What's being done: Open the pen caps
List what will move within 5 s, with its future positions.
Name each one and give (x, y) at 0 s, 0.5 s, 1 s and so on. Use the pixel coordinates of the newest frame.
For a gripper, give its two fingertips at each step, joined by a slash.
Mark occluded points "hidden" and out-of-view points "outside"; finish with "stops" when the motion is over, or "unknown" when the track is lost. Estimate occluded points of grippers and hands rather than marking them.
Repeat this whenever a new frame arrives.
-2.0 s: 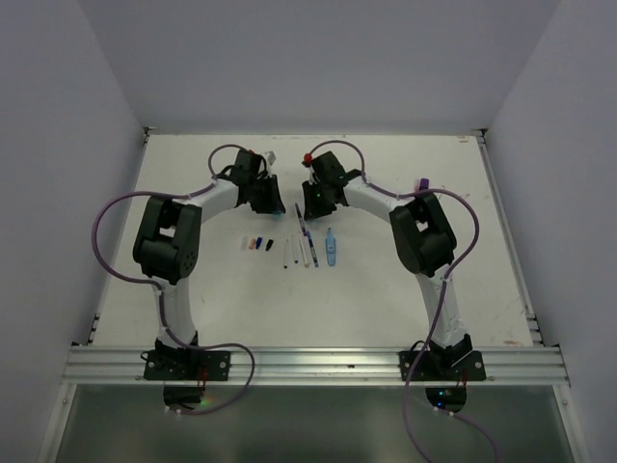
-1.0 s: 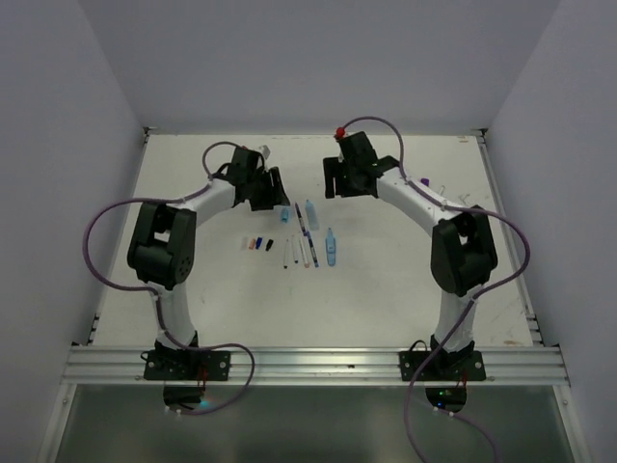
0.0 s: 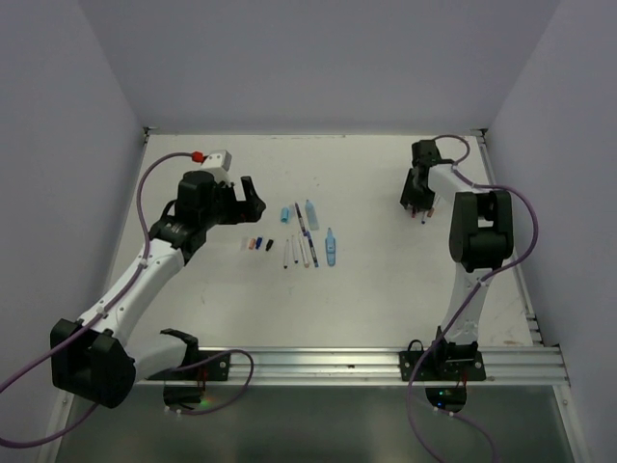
red pen: (415, 201) (399, 198) (330, 193) (304, 199) (293, 205) (290, 206) (291, 219) (297, 240) (312, 265) (321, 217) (321, 216)
clear pen cap: hidden hidden (322, 171) (296, 178) (284, 184) (282, 186) (282, 193) hidden hidden (264, 191) (269, 207)
robot's left gripper: (233, 206)/(264, 205) (238, 207)/(268, 206) (261, 191)/(284, 189) (272, 178)/(289, 176) (284, 177)/(288, 177) (288, 177)/(289, 177) (289, 182)/(291, 183) (290, 181)/(292, 182) (269, 118)/(271, 119) (271, 181)/(273, 181) (272, 207)/(274, 207)
robot's right gripper: (407, 207)/(418, 210) (407, 207)/(407, 207) (333, 205)/(334, 205) (302, 214)/(302, 214) (296, 214)/(296, 214) (285, 219)/(295, 210) (282, 202)/(283, 201) (286, 215)/(287, 213) (304, 270)/(305, 269) (318, 196)/(320, 196) (317, 209)/(319, 209)

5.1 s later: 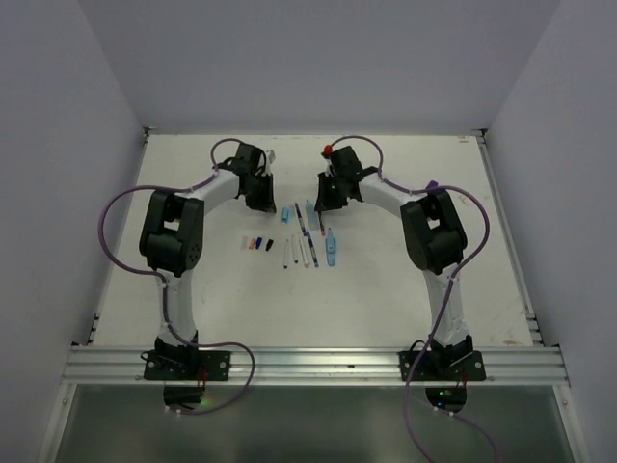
black-bodied purple highlighter: (427, 195) (427, 195) (427, 195) (427, 195) (426, 194) (412, 193) (342, 200) (293, 199) (287, 203) stops
purple cap: (433, 185) (433, 185) hidden hidden hidden hidden (338, 188) (288, 188) (281, 190) hidden hidden
robot's left gripper: (273, 211)/(275, 211) (271, 213)/(281, 212) (238, 174)/(264, 173) (210, 198)/(244, 196) (209, 199)/(243, 196) (216, 197)/(249, 195) (246, 194)/(273, 193) (265, 186)/(285, 183) (272, 185)/(286, 182) (283, 186)/(286, 186) (284, 186)/(286, 186)
robot's right gripper: (317, 209)/(319, 209) (319, 203)/(330, 203) (394, 180)/(414, 185) (412, 197)/(427, 203) (413, 196)/(425, 202) (416, 196)/(422, 199) (337, 206)/(344, 206) (294, 214)/(300, 210) (286, 213)/(292, 209) (285, 214)/(291, 209) (287, 215)/(302, 200)

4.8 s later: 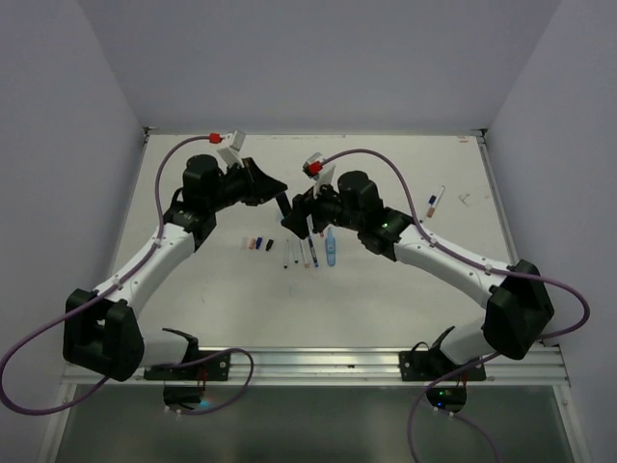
black-bodied purple highlighter: (283, 203) (287, 204) (288, 207) (295, 211) (313, 212) (327, 198) (330, 208) (329, 211) (325, 214) stops
robot's left gripper: (283, 186)/(286, 186) (289, 188)/(291, 190) (293, 190)/(294, 192) (295, 196)/(296, 198) (282, 156)/(283, 159) (266, 170)/(270, 171) (265, 209)/(268, 209) (268, 216)/(272, 216) (265, 215)/(276, 214) (235, 170)/(266, 167) (213, 189)/(247, 187)
robot's right gripper: (283, 221)/(299, 206) (283, 218)/(294, 203) (282, 217)/(283, 214) (285, 228)/(286, 224) (300, 280)/(301, 278) (320, 203)/(324, 202) (325, 212)/(329, 212) (323, 215)/(329, 214) (325, 208)/(340, 206) (398, 181)/(422, 186) (417, 207)/(431, 213)

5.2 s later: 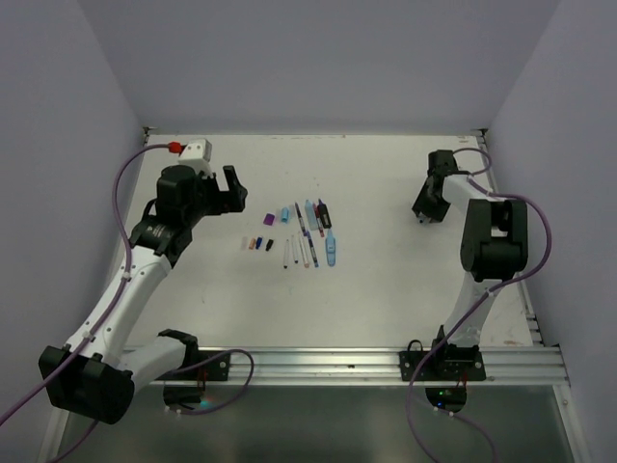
white marker with blue tip: (427, 209) (416, 207) (363, 200) (320, 204) (301, 212) (296, 212) (292, 212) (292, 214) (292, 212) (295, 214) (298, 234)
dark blue cap: hidden hidden (335, 181) (316, 189) (296, 196) (291, 196) (287, 196) (288, 199) (289, 198) (292, 200) (283, 186)
robot's left gripper: (211, 192)/(245, 191) (215, 192)/(248, 192) (237, 191)/(266, 191) (263, 183)/(285, 181) (287, 192)/(302, 190) (297, 187)/(298, 186) (291, 185)/(292, 185) (296, 189)/(296, 190) stops
robot's right gripper: (419, 215)/(430, 220) (423, 216)/(424, 216) (363, 217)/(364, 217) (317, 213)/(318, 213) (303, 217)/(304, 216) (298, 220)/(303, 216) (291, 221)/(306, 208) (285, 216)/(294, 204) (285, 215)/(285, 214) (288, 221)/(288, 220) (288, 223)/(288, 222)

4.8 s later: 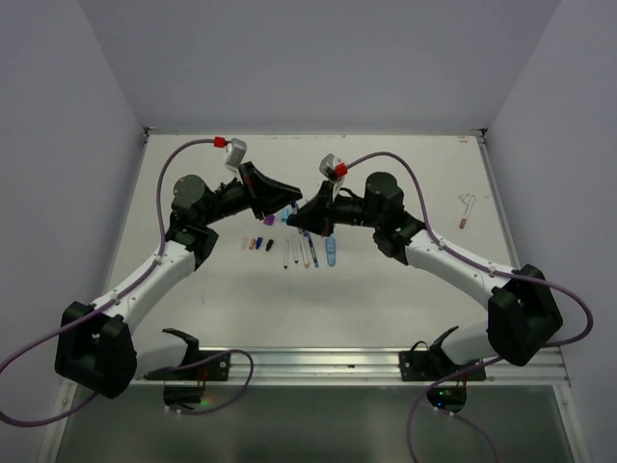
white marker with blue tip: (297, 216) (304, 245) (322, 241) (335, 219) stops
dark blue cap: (293, 203) (273, 170) (261, 161) (254, 195) (257, 212) (260, 217) stops
white marker with orange-brown cap: (467, 212) (467, 212) (467, 212) hidden (467, 212) (467, 212) (467, 212) (467, 212) (467, 212) (442, 208) (400, 199)
robot's left gripper: (299, 189)/(299, 189) (267, 149)/(268, 150) (263, 142)/(264, 142) (255, 191)/(256, 191) (259, 211)/(261, 211) (257, 212)/(265, 212) (231, 186)/(255, 182) (199, 195)/(234, 191) (199, 200)/(233, 198) (198, 198)/(233, 196) (215, 196)/(248, 199)
robot's right gripper: (289, 225)/(289, 223) (297, 261)/(298, 260) (322, 233)/(324, 233) (337, 214)/(339, 214) (335, 216)/(338, 216) (333, 214)/(344, 214) (401, 179)/(424, 186) (451, 201)/(470, 213) (457, 207)/(471, 218) (459, 216)/(463, 219) (406, 210)/(407, 211)

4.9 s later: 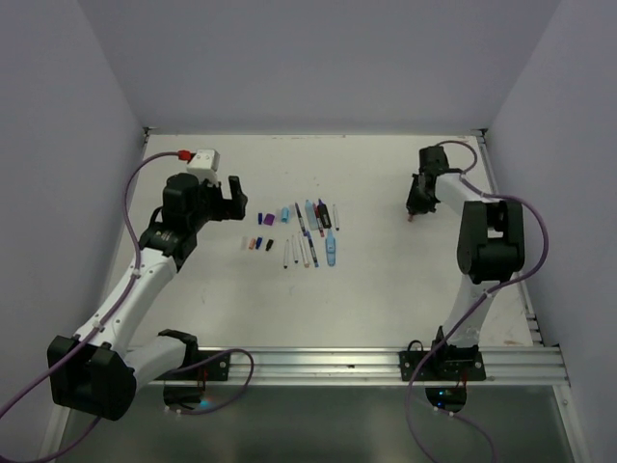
white marker with orange-brown cap: (413, 204) (351, 185) (322, 187) (316, 196) (314, 195) (314, 195) (313, 196) (314, 200) (312, 210) (311, 214) (310, 215)
robot's left gripper: (213, 196)/(246, 198) (253, 197)/(280, 202) (293, 214)/(315, 220) (299, 213)/(317, 218) (304, 213)/(316, 216) (311, 215)/(313, 216) (303, 218)/(305, 219) (302, 219)/(305, 221) (307, 217)/(309, 220) stops
robot's right gripper: (412, 211)/(412, 212) (346, 194)/(346, 194) (320, 197)/(321, 197) (314, 207)/(315, 207) (312, 207)/(312, 207) (309, 207)/(310, 207) (305, 205)/(320, 209) (328, 175)/(349, 180) (325, 195)/(341, 195) (325, 201)/(336, 201) (326, 203)/(329, 203)

